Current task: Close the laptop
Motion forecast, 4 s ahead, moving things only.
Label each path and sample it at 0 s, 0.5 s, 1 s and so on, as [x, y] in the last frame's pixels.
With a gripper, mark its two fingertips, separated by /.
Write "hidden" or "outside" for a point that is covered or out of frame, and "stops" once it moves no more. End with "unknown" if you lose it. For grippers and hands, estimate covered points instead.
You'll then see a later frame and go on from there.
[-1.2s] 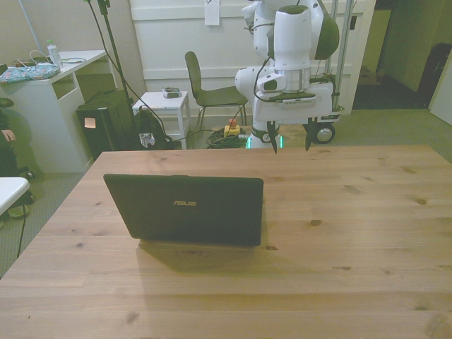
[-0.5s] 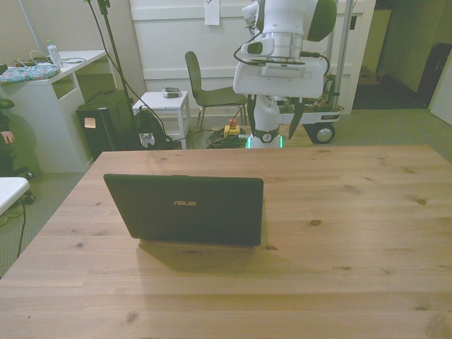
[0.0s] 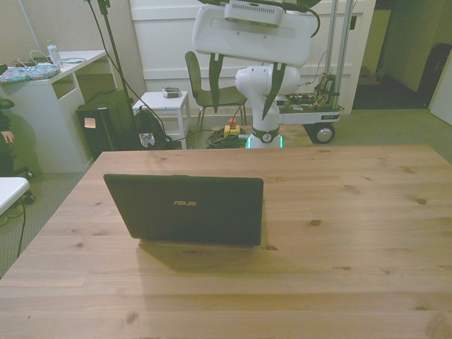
black ASUS laptop: [189, 210] [189, 210] [189, 210] [189, 210] [190, 208] [191, 205] [194, 198] [198, 199] [201, 204]
gripper: [222, 111]/[264, 117] [175, 121]/[221, 129] [143, 169]/[189, 177] [146, 186]/[188, 193] [162, 188]/[179, 191] [175, 179]/[177, 179] [197, 166]/[197, 166] [214, 168]/[214, 168] [223, 174]/[223, 174]

